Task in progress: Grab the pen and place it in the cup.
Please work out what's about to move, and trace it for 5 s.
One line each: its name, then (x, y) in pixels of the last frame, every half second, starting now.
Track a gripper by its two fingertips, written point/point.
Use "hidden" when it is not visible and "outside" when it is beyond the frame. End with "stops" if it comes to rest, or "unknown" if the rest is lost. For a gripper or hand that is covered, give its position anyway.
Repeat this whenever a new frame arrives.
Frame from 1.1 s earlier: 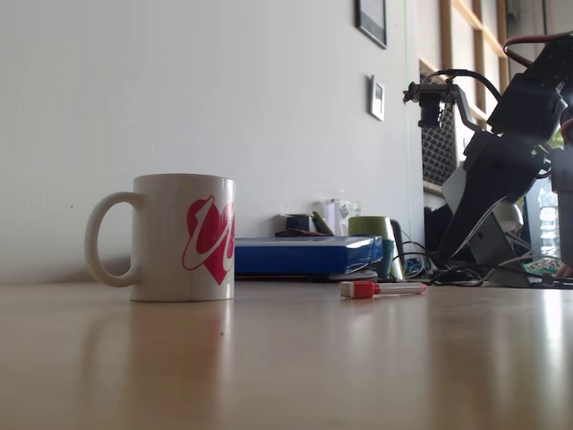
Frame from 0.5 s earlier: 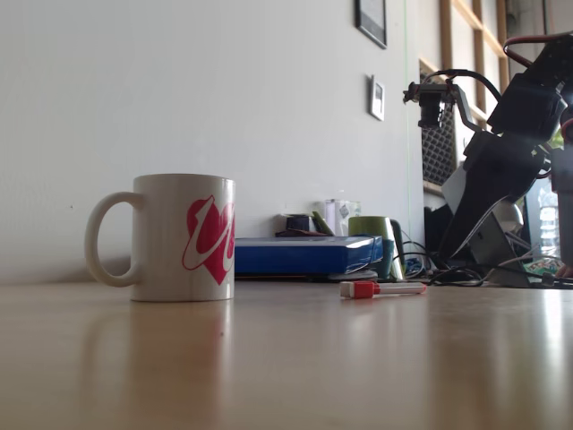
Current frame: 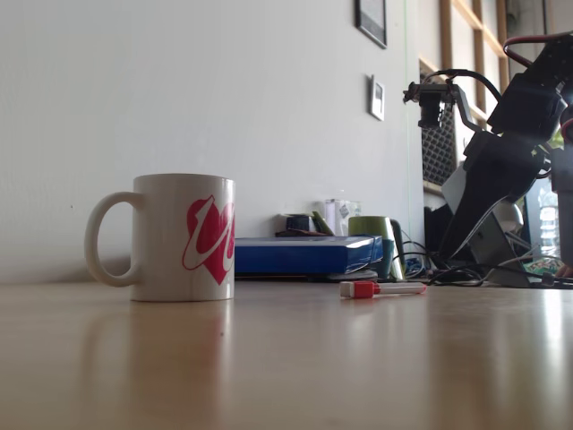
gripper: (418, 248)/(418, 248) (418, 248)/(418, 248) (418, 248)/(418, 248) (419, 261)/(419, 261) (408, 238)/(408, 238) (413, 228)/(404, 226) (397, 235)/(384, 229) (384, 283)/(369, 276) (375, 304)/(360, 295) (379, 309)/(365, 300) (378, 311)/(367, 304)

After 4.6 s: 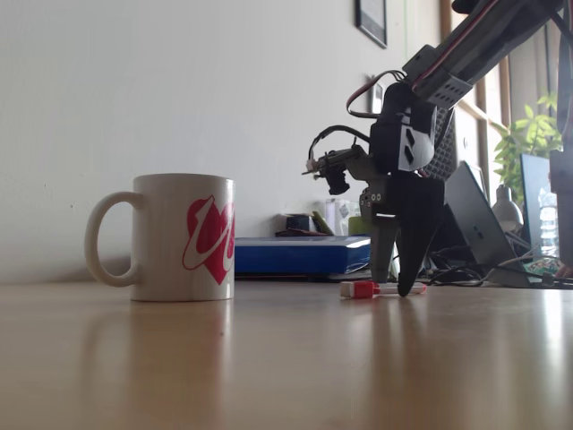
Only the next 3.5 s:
red and white marker pen: (383, 289) (390, 288) (382, 268) (311, 171) (240, 73) (168, 83) (180, 110) (192, 137)
gripper: (379, 310)/(365, 301) (378, 310)/(374, 307) (377, 293)/(374, 291) (328, 141)/(328, 139) (236, 85)/(239, 86) (170, 95)/(174, 97) (179, 126)/(183, 128) (188, 142)/(193, 144)

